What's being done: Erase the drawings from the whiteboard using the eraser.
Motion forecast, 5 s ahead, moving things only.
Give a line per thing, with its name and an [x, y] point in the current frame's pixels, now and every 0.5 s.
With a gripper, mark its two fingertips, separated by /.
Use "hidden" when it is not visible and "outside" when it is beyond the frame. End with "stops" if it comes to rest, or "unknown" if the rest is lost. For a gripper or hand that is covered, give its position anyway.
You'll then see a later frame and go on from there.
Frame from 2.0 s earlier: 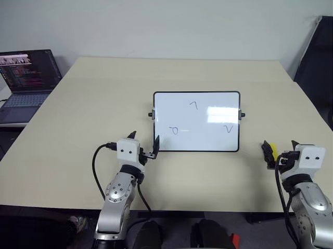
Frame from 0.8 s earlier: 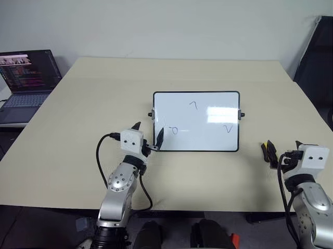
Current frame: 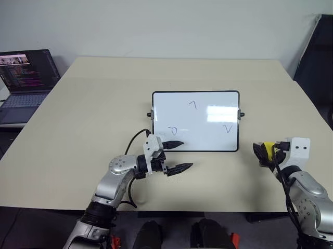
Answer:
yellow and black eraser: [270, 152] [270, 152] [270, 152] [270, 151] [270, 148] [271, 141] [239, 121] [226, 130] [233, 139] [232, 127] [231, 131]
left gripper: [184, 143]/[193, 164] [184, 146]/[192, 167] [182, 147]/[191, 167] [181, 146]/[189, 167] [180, 142]/[189, 163] [178, 134]/[189, 154] [174, 126]/[186, 145] stops
right gripper: [253, 143]/[276, 143] [261, 143]/[283, 143] [259, 143]/[280, 144] [259, 146]/[276, 145] [262, 143]/[275, 143] [263, 136]/[277, 137] [229, 115]/[245, 119] [218, 128]/[231, 127] [225, 138]/[238, 136] [224, 127]/[237, 125] [223, 130]/[236, 128]

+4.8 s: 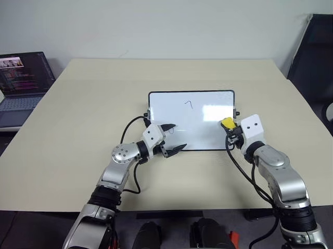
yellow and black eraser: [229, 125] [233, 140] [224, 119] [211, 107] [195, 106] [195, 108] [194, 108] [195, 115] [199, 118] [200, 117] [188, 120]
left gripper: [176, 125]/[187, 144] [175, 126]/[186, 144] [167, 113]/[180, 130] [163, 107]/[177, 124] [163, 107]/[178, 125] [163, 110]/[178, 127] [164, 111]/[178, 128] [164, 111]/[178, 127] [164, 112]/[179, 129] [156, 126]/[173, 142] [148, 134]/[167, 149]
right gripper: [221, 124]/[235, 122] [225, 140]/[238, 137] [215, 116]/[229, 116] [202, 105]/[216, 104] [186, 106]/[199, 103] [187, 108]/[200, 105] [186, 108]/[198, 104] [188, 115]/[200, 110] [191, 117]/[203, 113] [191, 116]/[203, 113] [181, 121]/[192, 115]

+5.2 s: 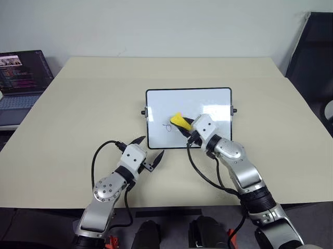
yellow and black eraser: [181, 122] [171, 127] [177, 132] [184, 133] [187, 129] [199, 121] [219, 111] [246, 123] [259, 137] [266, 147] [264, 148]
left gripper: [146, 136]/[164, 150] [143, 138]/[161, 151] [142, 136]/[160, 150] [142, 135]/[161, 149] [143, 134]/[161, 148] [149, 131]/[168, 144] [158, 125]/[175, 139] [175, 129]/[188, 147] [188, 136]/[196, 157] [193, 141]/[198, 162] [177, 138]/[189, 155]
right gripper: [174, 125]/[184, 117] [164, 129]/[173, 121] [171, 135]/[179, 127] [178, 135]/[187, 128] [181, 132]/[190, 125] [191, 122]/[203, 117] [210, 110]/[223, 107] [237, 122]/[251, 120] [251, 137]/[265, 134] [257, 145]/[273, 144] [255, 147]/[275, 145]

